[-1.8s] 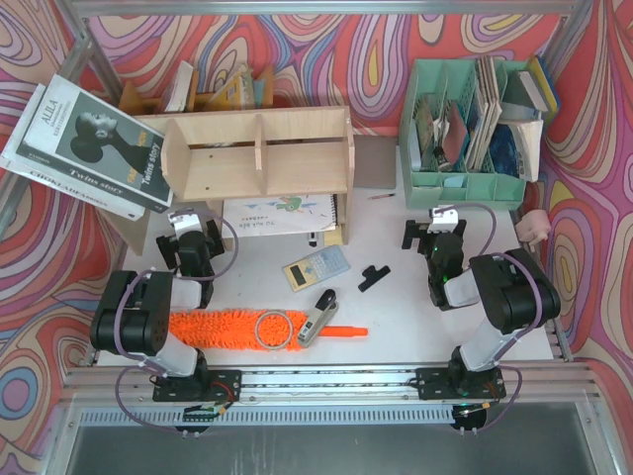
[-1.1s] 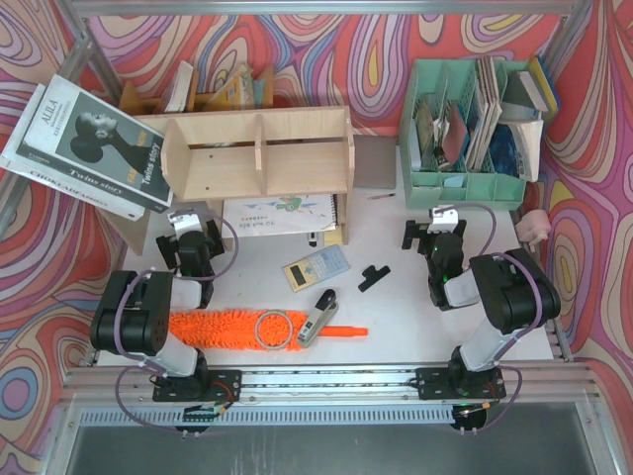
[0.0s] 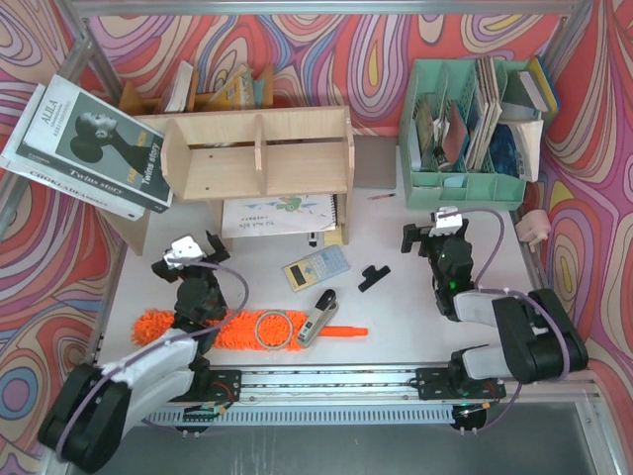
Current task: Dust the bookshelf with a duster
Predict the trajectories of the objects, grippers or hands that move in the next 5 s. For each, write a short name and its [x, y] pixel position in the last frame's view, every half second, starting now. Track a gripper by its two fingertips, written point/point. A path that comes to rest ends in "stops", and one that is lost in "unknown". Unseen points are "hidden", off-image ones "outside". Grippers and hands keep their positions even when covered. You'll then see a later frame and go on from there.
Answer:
robot's left gripper: [172, 245]/[207, 230] [157, 260]/[191, 240] [162, 255]/[198, 235] [174, 261]/[212, 249] [184, 263]/[224, 256] [163, 270]/[203, 257] [160, 272]/[199, 257] [165, 270]/[205, 257] stops
robot's right gripper: [406, 225]/[439, 222] [397, 221]/[428, 215] [394, 210]/[423, 209] [346, 249]/[375, 235] [306, 291]/[336, 271] [282, 318]/[299, 303] [278, 324]/[289, 314] [275, 319]/[287, 310] [276, 317]/[287, 309] [278, 315]/[285, 310] [280, 313]/[286, 309]

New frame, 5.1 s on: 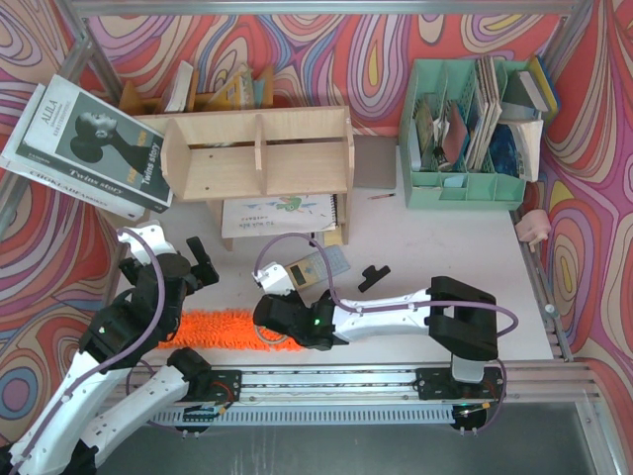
tape ring: [273, 325] [276, 306] hidden hidden hidden [292, 262] stops
grey and black stapler: [318, 318] [318, 318] [318, 318] [318, 318] [318, 318] [318, 318] [318, 318] [318, 317] [320, 314] [324, 308] [329, 299]
robot's right gripper: [279, 311]/[285, 306] [281, 293]/[289, 289] [277, 274]/[284, 272] [274, 274]/[289, 269] [302, 278]/[331, 279] [311, 297]/[339, 300] [317, 302]/[341, 305] [319, 303]/[334, 305] [320, 301]/[330, 302] [326, 293]/[336, 295] [331, 285]/[341, 288]

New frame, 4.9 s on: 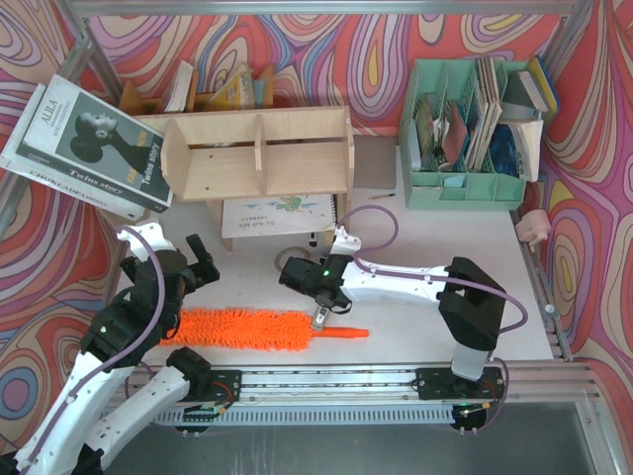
grey and black stapler: [327, 301] [335, 293] [341, 294] stops
robot's left gripper: [171, 268]/[210, 255] [171, 268]/[209, 255] [171, 268]/[209, 255] [170, 268]/[209, 255] [170, 268]/[208, 255] [171, 269]/[209, 255] [178, 280]/[213, 261] [181, 304]/[211, 278] [188, 319]/[216, 292] [190, 324]/[216, 296] [191, 324]/[216, 295]
robot's right gripper: [329, 287]/[339, 290] [336, 283]/[345, 286] [342, 282]/[351, 287] [344, 282]/[353, 286] [347, 279]/[356, 284] [343, 269]/[366, 282] [322, 272]/[354, 268] [282, 317]/[305, 290] [275, 338]/[291, 308] [267, 341]/[282, 311] [266, 343]/[280, 314]

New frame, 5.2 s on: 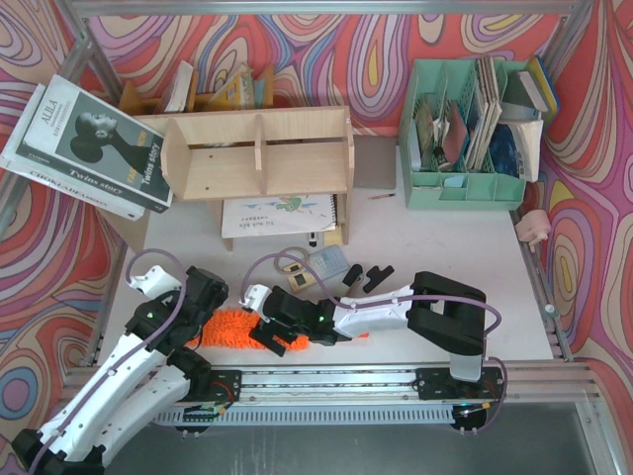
orange duster: [251, 329] [250, 323] [249, 321] [248, 320] [247, 320] [241, 321] [228, 323] [215, 322] [201, 314] [192, 306] [191, 303]
robot's left gripper: [192, 323]/[217, 294] [197, 323]/[220, 295] [200, 326]/[220, 298] [209, 325]/[226, 299] [214, 330]/[227, 307] [220, 318]/[223, 313] [212, 310]/[212, 309] [196, 312]/[196, 312] [184, 306]/[184, 306] [178, 298]/[178, 298] [179, 297]/[179, 296]
robot's right gripper: [267, 341]/[280, 316] [269, 333]/[275, 320] [268, 329]/[271, 322] [265, 327]/[268, 320] [261, 324]/[263, 317] [259, 329]/[262, 323] [256, 328]/[262, 312] [264, 344]/[274, 314] [276, 349]/[286, 318] stops

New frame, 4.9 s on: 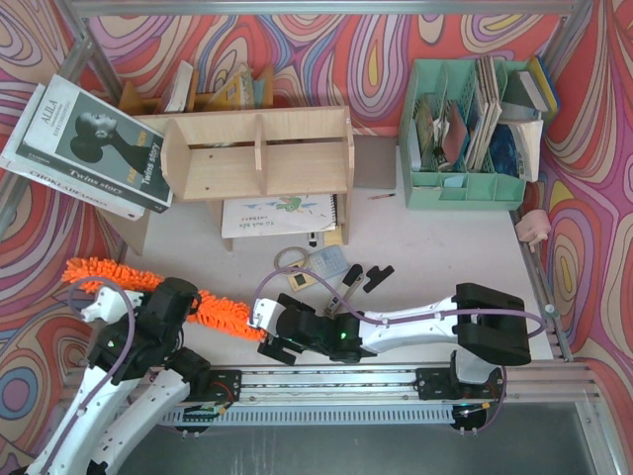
orange duster: [191, 304] [189, 301] [187, 300] [191, 298] [193, 290] [184, 279] [148, 220] [151, 220] [155, 222] [177, 234] [180, 235]
robot's left gripper: [178, 297]/[179, 297] [181, 293]/[181, 293] [180, 293]/[180, 292] [175, 303]/[179, 286] [117, 296]/[135, 263] [90, 281]/[120, 254] [118, 257]/[153, 243] [124, 250]/[161, 240] [125, 251]/[162, 239] [137, 248]/[171, 240] [137, 250]/[171, 241]
robot's right gripper: [274, 345]/[284, 317] [275, 339]/[282, 321] [276, 333]/[279, 324] [277, 333]/[281, 324] [279, 329]/[283, 320] [275, 321]/[279, 311] [251, 272]/[256, 263] [262, 275]/[266, 266] [258, 271]/[262, 262] [266, 279]/[270, 270] [283, 288]/[288, 279]

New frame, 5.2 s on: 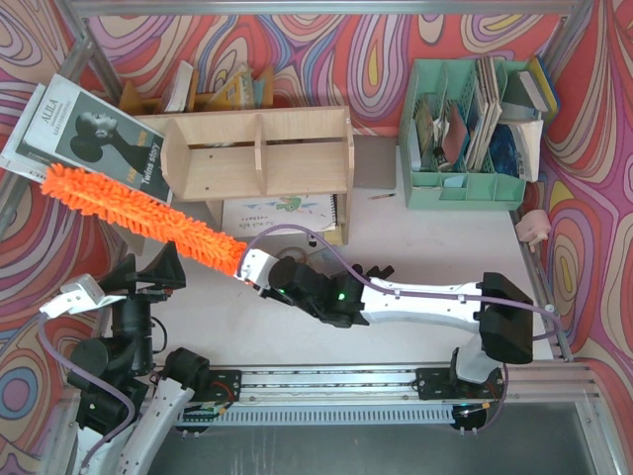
orange duster: [177, 233] [172, 230] [203, 235] [189, 208] [163, 190] [156, 186] [156, 182] [176, 198] [187, 209] [178, 201] [168, 192]
robot's right gripper: [271, 280]/[276, 271] [262, 278]/[266, 269] [298, 277]/[302, 267] [300, 231]/[304, 222] [282, 191]/[286, 181] [267, 177]/[269, 168] [264, 174]/[266, 165] [277, 196]/[277, 188] [280, 199]/[281, 190] [274, 195]/[275, 186] [278, 203]/[279, 194]

